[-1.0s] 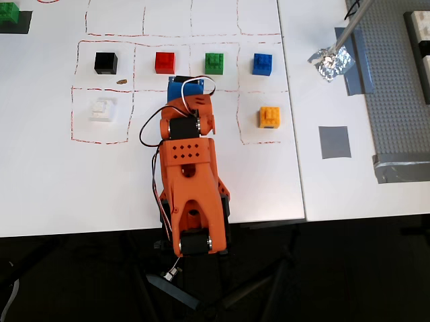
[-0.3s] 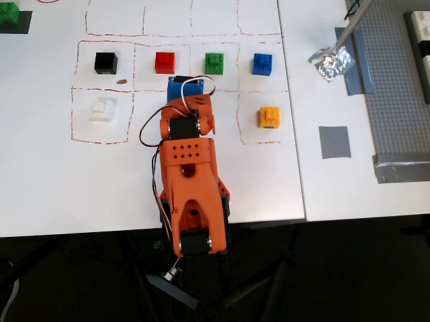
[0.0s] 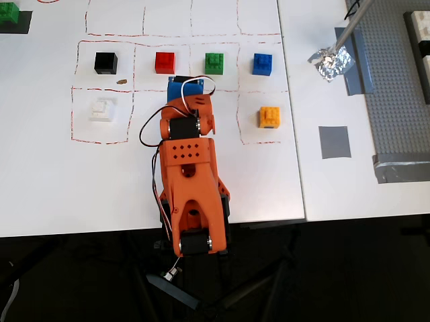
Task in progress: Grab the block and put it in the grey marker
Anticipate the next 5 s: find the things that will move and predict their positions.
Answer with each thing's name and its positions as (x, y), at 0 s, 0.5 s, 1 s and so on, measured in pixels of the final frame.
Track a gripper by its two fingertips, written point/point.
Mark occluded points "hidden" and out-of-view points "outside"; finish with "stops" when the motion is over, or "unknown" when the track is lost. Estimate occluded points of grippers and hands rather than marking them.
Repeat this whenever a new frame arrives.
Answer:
blue block: (262, 64) (262, 64) (262, 64) (262, 64) (262, 64) (262, 64) (262, 64) (261, 64) (255, 81) hidden hidden
gripper: (182, 83)/(182, 83) (194, 76)/(194, 76) (220, 68)/(220, 68) (236, 64)/(245, 77) (252, 62)/(262, 86) (253, 63)/(260, 87) (255, 61)/(260, 83) (254, 57)/(257, 73) (245, 75)/(252, 88) (243, 66)/(261, 72) (286, 103)/(305, 103)

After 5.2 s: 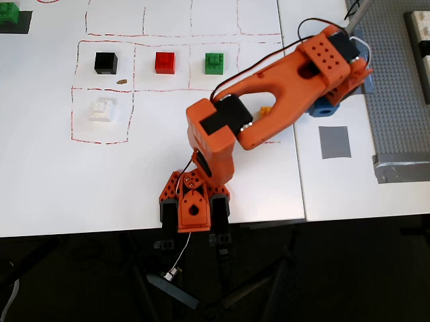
gripper: (302, 110)/(322, 110) (328, 134)/(347, 133) (328, 141)/(346, 140) (333, 148)/(351, 148) (333, 148)/(358, 149) (324, 149)/(355, 151) (304, 111)/(307, 111) (246, 68)/(246, 68) (201, 65)/(201, 65) (183, 89)/(183, 89) (183, 82)/(183, 82)

